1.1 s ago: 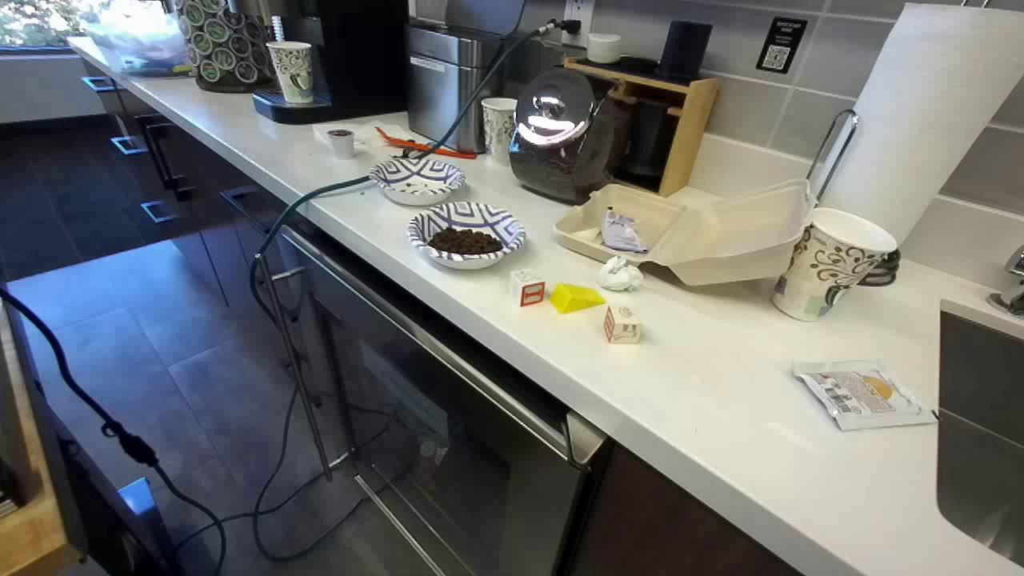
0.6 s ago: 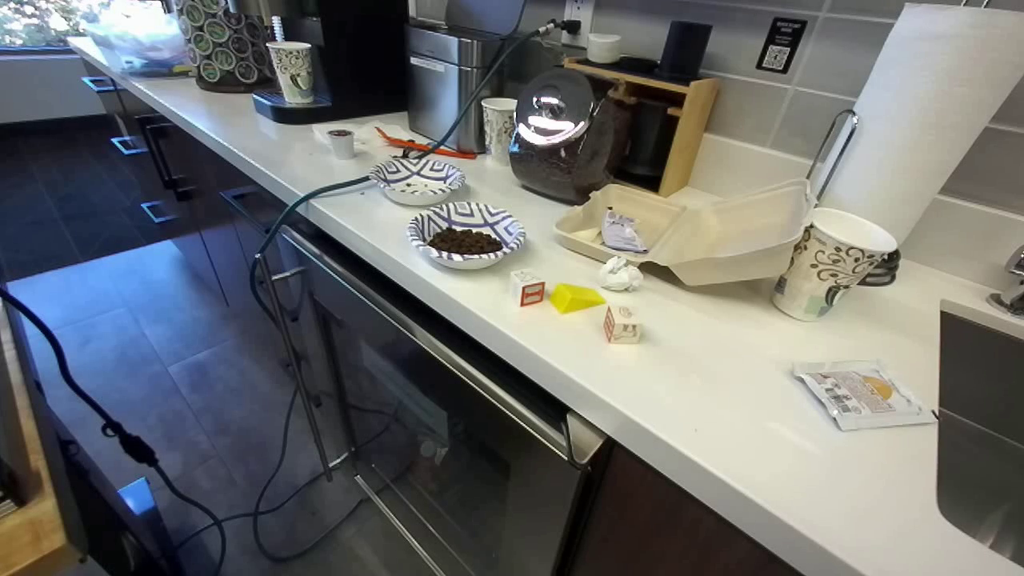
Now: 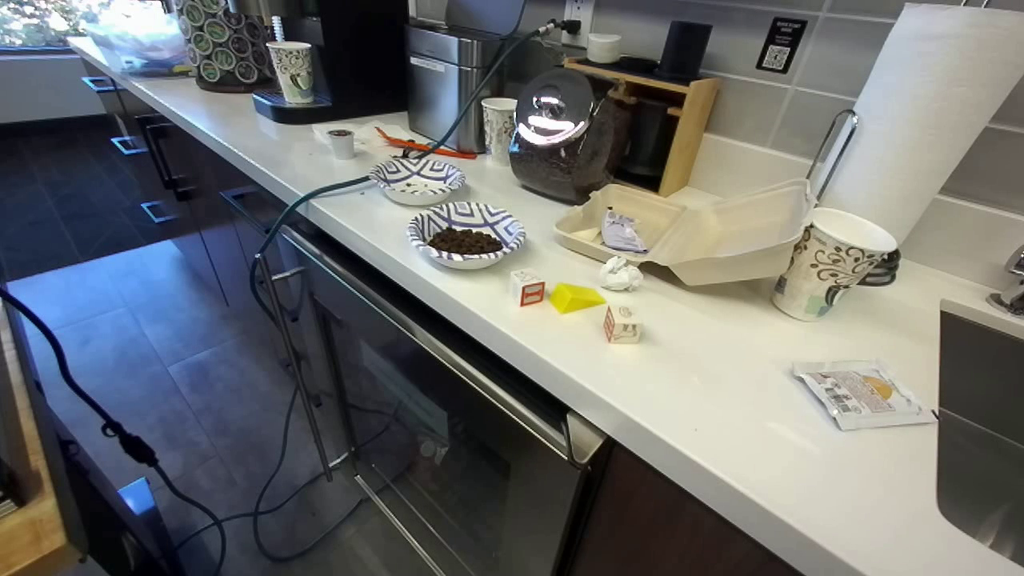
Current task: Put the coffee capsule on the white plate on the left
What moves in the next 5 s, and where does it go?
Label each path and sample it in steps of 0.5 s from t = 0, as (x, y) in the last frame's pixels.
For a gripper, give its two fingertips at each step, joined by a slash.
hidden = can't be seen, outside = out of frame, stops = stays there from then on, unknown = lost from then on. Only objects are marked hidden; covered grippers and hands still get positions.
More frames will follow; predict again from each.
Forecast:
white coffee capsule: (341, 142) (341, 142) (341, 142) (341, 142) (341, 142) (341, 142) (341, 142) (344, 130) (360, 104) (384, 102) (397, 133)
gripper: outside outside (264, 41)/(227, 34) (288, 97)/(250, 89) (312, 109)/(276, 96) (345, 137)/(312, 128) (357, 138)/(327, 132) (355, 140)/(338, 137) (371, 94)/(358, 91) (398, 99)/(392, 90) (402, 139)/(400, 129)

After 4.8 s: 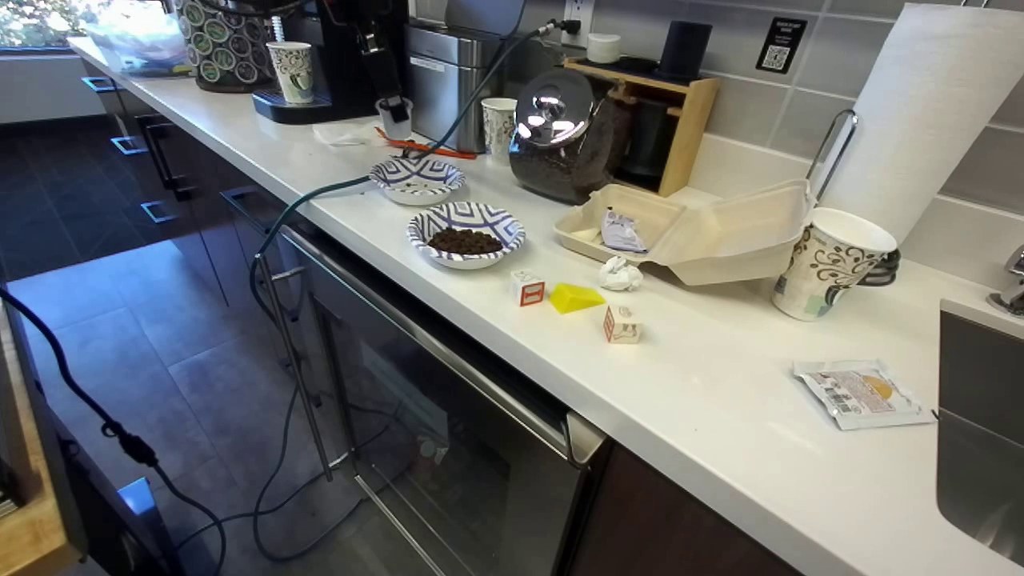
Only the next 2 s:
white coffee capsule: (395, 117) (400, 155) (416, 160) (420, 170) (422, 176)
gripper: (403, 121)/(400, 110) (406, 154)/(404, 145) (424, 157)/(422, 150) (433, 177)/(431, 171) (430, 166)/(428, 155)

